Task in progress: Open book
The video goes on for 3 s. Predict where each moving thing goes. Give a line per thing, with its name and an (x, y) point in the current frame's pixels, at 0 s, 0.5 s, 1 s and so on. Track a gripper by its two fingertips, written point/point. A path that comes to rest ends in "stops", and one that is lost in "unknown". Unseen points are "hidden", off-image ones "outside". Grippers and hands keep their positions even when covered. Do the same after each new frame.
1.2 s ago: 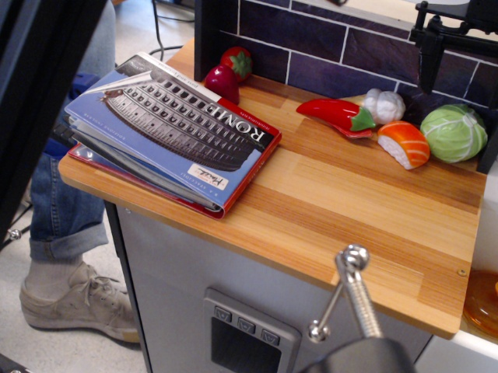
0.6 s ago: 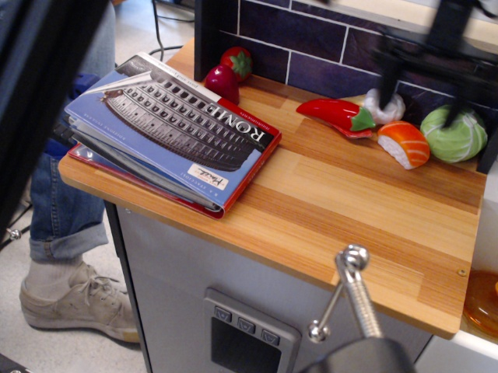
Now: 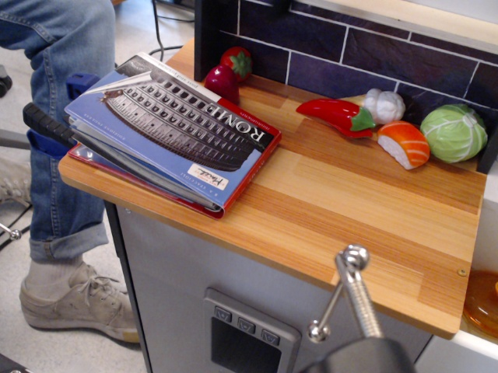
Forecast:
blue and red Rome book: (173, 134) (173, 134) (173, 134) (173, 134) (179, 131) (187, 127) (191, 124)
black robot gripper: (231, 0)/(280, 16) (134, 7)/(175, 27) (97, 33)/(135, 45) (110, 55)/(147, 62) (143, 45)/(180, 51) (173, 28)/(209, 33) (191, 18)/(226, 22)

